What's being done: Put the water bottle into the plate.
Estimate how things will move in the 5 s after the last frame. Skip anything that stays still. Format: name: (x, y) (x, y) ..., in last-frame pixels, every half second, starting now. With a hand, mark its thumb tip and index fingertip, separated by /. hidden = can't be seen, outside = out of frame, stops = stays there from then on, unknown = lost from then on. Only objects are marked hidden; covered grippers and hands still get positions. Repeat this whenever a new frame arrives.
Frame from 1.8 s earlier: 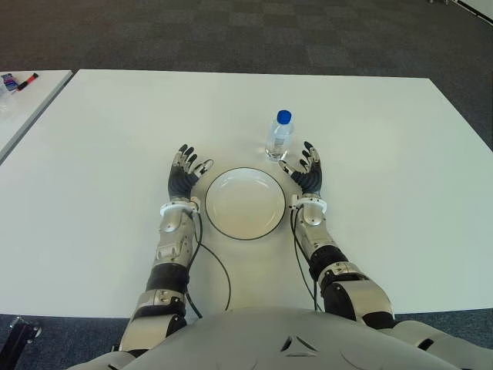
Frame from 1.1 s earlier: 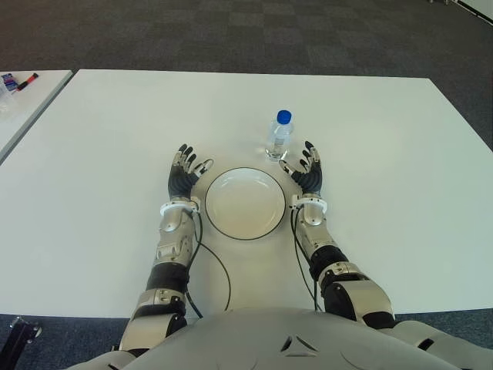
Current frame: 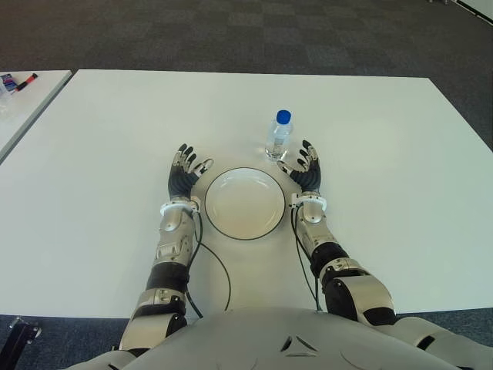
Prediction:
right robot hand: (278, 162)/(303, 141) (275, 159)/(300, 138) (274, 157)/(299, 136) (272, 154)/(298, 133) (271, 151)/(296, 129) (270, 151)/(295, 128) (268, 150)/(293, 127) (265, 150)/(291, 127) (263, 152)/(288, 129) stops

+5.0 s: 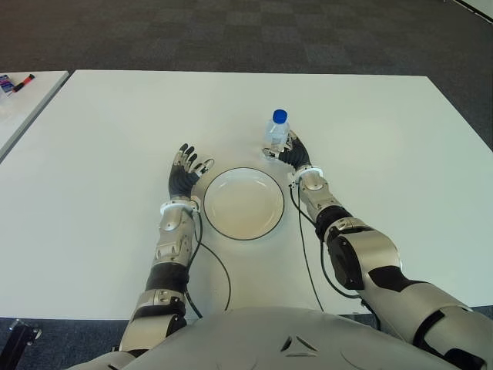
right robot hand: (263, 150)/(287, 128) (261, 150)/(284, 128) (260, 149)/(283, 128) (258, 149)/(282, 128) (258, 149)/(281, 129) (257, 151)/(281, 129) (257, 153)/(280, 130) (257, 154)/(280, 130) stops

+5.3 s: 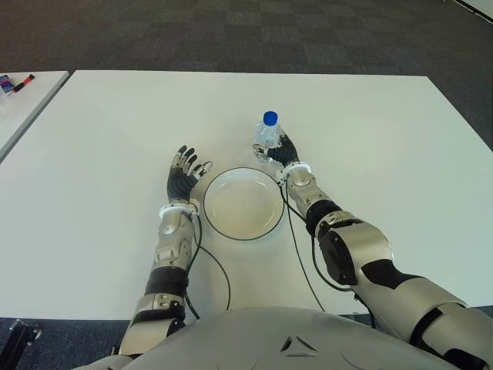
right robot hand: (253, 146)/(274, 127) (250, 144)/(270, 126) (249, 145)/(269, 126) (248, 146)/(268, 128) (250, 144)/(269, 130) (253, 141)/(271, 133) (255, 138)/(273, 135) (256, 138)/(274, 135) (257, 137)/(274, 134) (257, 135)/(274, 132) (257, 131)/(274, 126)

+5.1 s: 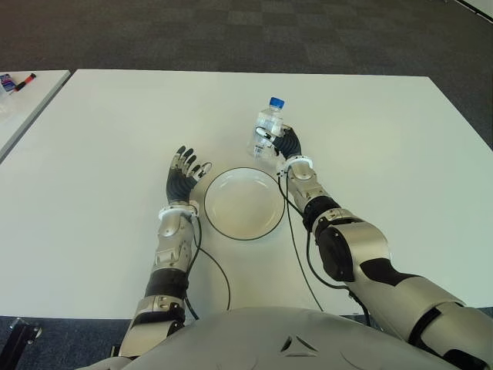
clear water bottle with blue cap: (266, 130) (265, 124) (264, 119) (263, 125) (261, 145) (255, 175) (252, 191) (255, 189) stops
right robot hand: (257, 129)/(274, 124) (256, 127)/(275, 117) (256, 126)/(275, 112) (256, 137)/(275, 114) (254, 161)/(273, 131) (246, 189)/(263, 156) (244, 203)/(259, 171) (246, 201)/(262, 169) stops

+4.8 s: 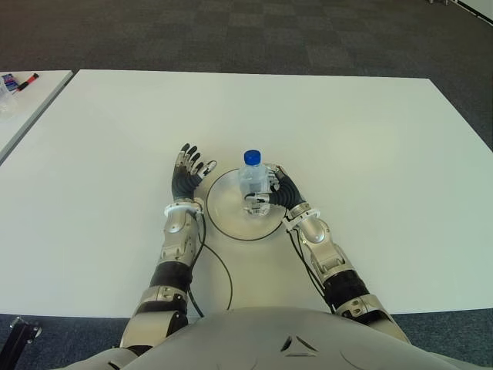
clear water bottle with blue cap: (254, 185) (255, 184) (260, 180) (251, 189) (248, 201) (243, 219) stops
right robot hand: (245, 197)/(261, 166) (246, 197)/(262, 166) (253, 190)/(267, 162) (247, 202)/(251, 157) (247, 202)/(245, 156) (247, 197)/(246, 154) (249, 193)/(247, 153) (253, 190)/(250, 150) (253, 189)/(252, 149) (257, 182)/(260, 143) (267, 166)/(277, 131)

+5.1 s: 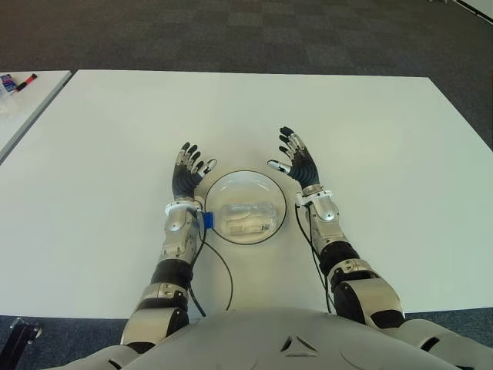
right robot hand: (269, 163)/(280, 129) (278, 156)/(291, 134) (283, 154)/(295, 140) (288, 151)/(300, 140) (287, 148)/(300, 140) (286, 148)/(299, 140) (284, 149)/(297, 140) (283, 150)/(295, 140) (281, 151)/(295, 140) (277, 155)/(291, 141) (270, 161)/(286, 141)

